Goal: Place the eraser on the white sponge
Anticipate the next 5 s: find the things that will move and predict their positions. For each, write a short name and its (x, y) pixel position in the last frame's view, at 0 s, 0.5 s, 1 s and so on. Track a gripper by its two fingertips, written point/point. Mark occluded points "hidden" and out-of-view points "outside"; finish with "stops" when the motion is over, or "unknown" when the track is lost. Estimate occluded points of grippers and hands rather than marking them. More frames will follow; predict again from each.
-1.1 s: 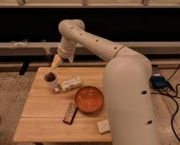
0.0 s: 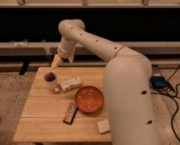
robot's right gripper: (53, 70)/(69, 63) (53, 70)/(69, 63) (53, 70)/(69, 63) (52, 72)/(68, 64) (52, 83)/(70, 73) (50, 96)/(70, 86) (49, 113)/(71, 103) (49, 124)/(71, 115) (53, 122)/(74, 117) (55, 120)/(75, 116) (58, 118)/(77, 114)

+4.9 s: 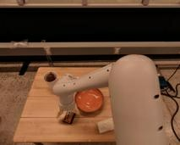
black eraser with orange label: (70, 113) (70, 113) (69, 114) (68, 112) (72, 112) (85, 118) (100, 124) (103, 121) (108, 121) (108, 123) (108, 123)
robot's right gripper: (57, 118)/(77, 114) (58, 118)/(78, 114) (60, 118)/(73, 114) (65, 115)/(67, 114) (69, 112)/(71, 112) (83, 118)/(84, 118) (99, 124)/(101, 124) (97, 122)/(108, 122) (97, 121)/(116, 122) (98, 117)/(116, 118) (93, 108)/(111, 106)

